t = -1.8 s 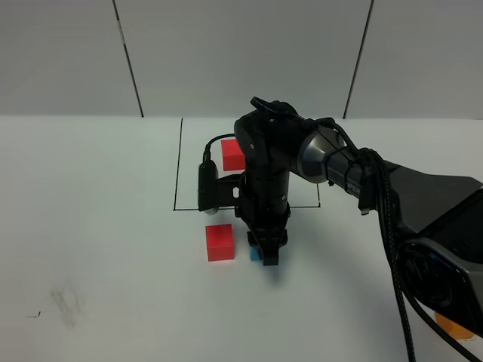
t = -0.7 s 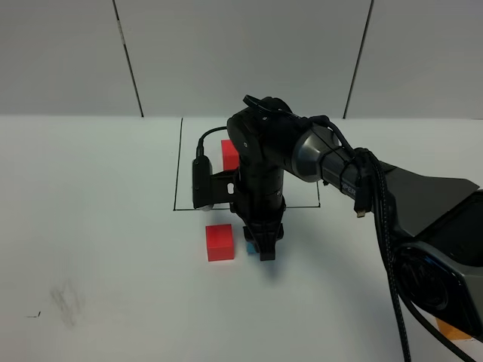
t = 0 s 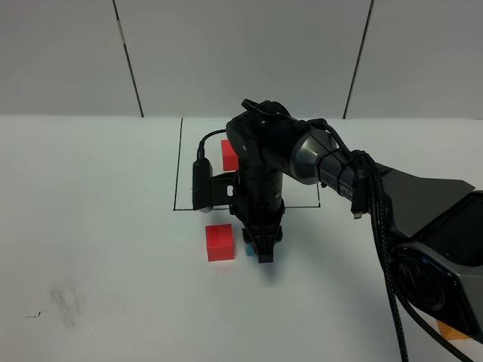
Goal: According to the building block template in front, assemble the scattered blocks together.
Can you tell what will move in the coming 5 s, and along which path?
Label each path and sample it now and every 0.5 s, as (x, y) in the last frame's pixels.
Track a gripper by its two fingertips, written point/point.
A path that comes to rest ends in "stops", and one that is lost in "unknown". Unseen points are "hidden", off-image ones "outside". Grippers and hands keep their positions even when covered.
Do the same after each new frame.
blue cube: (259, 238) (255, 238) (250, 239) stops
black gripper: (266, 261)/(261, 232) (261, 262)/(257, 233) (257, 263)/(254, 234) (254, 264)/(251, 235) (256, 265)/(252, 235) (258, 266)/(254, 236) (259, 266)/(255, 237) (257, 266)/(254, 236) (256, 266)/(253, 235) (256, 267)/(253, 230) (259, 259)/(260, 219)

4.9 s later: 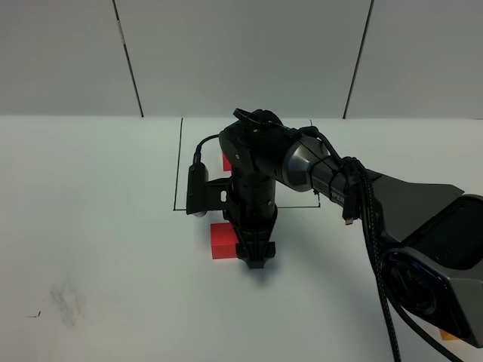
black gripper: (256, 268)/(253, 225) (278, 215)/(299, 182) (300, 163)/(345, 138) (357, 151)/(420, 134) (432, 205)/(478, 193) (465, 259)/(481, 249) (472, 295)/(481, 286) (454, 306)/(481, 299) (444, 307)/(481, 300) (440, 310)/(481, 302) (439, 320)/(481, 312)

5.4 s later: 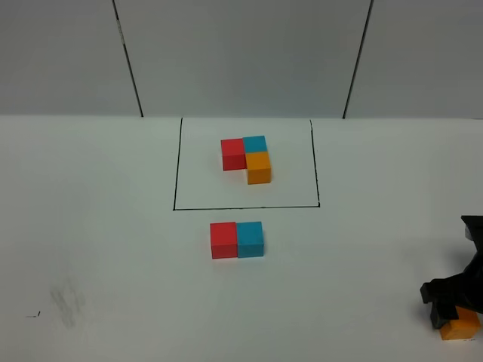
orange cube: (457, 320) (457, 320) (462, 320) (463, 318) (419, 305) (363, 291) (331, 290) (313, 295) (304, 295) (270, 294) (260, 281)
black gripper: (438, 328)/(481, 321) (441, 327)/(481, 320) (447, 326)/(481, 320) (448, 325)/(481, 319) (402, 310)/(440, 306) (345, 296)/(385, 292) (315, 295)/(353, 291) (295, 301)/(336, 300) (285, 299)/(324, 297) (252, 299)/(288, 296) (243, 286)/(277, 284)

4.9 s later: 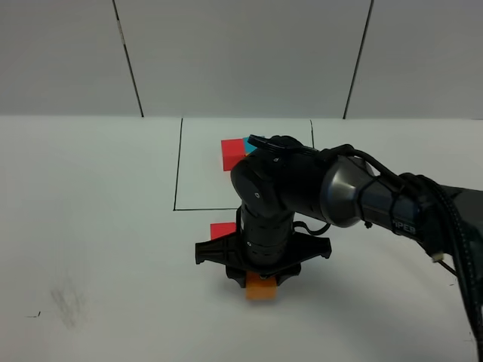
orange cube: (261, 281) (254, 280) (250, 280) (253, 280) (254, 277) (253, 273) (250, 271) (250, 269) (254, 265) stops
black gripper: (244, 287)/(278, 284) (237, 286)/(270, 281) (234, 286)/(267, 281) (237, 287)/(269, 282) (237, 284)/(270, 280) (237, 281)/(269, 277) (235, 279)/(267, 275) (234, 277)/(266, 273) (238, 273)/(270, 270) stops

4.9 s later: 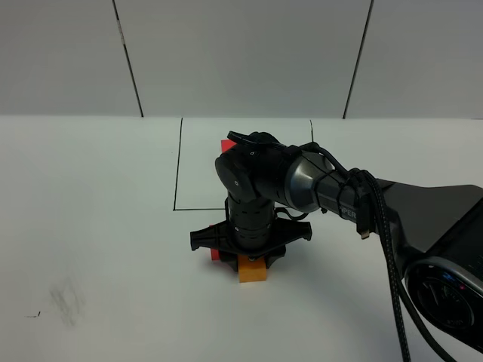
black gripper: (236, 271)/(268, 268) (237, 271)/(268, 268) (237, 271)/(268, 267) (238, 272)/(269, 267) (237, 273)/(270, 269) (237, 275)/(271, 270) (234, 275)/(273, 270) (220, 268)/(278, 261) (217, 244)/(288, 233) (246, 192)/(317, 174) (314, 150)/(383, 127)

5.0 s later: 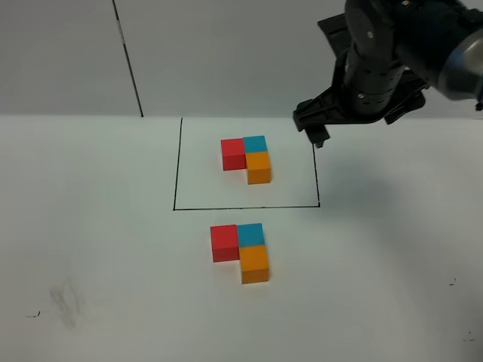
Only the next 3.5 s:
black gripper: (319, 146)/(389, 123) (418, 137)/(481, 118) outside outside outside outside outside outside

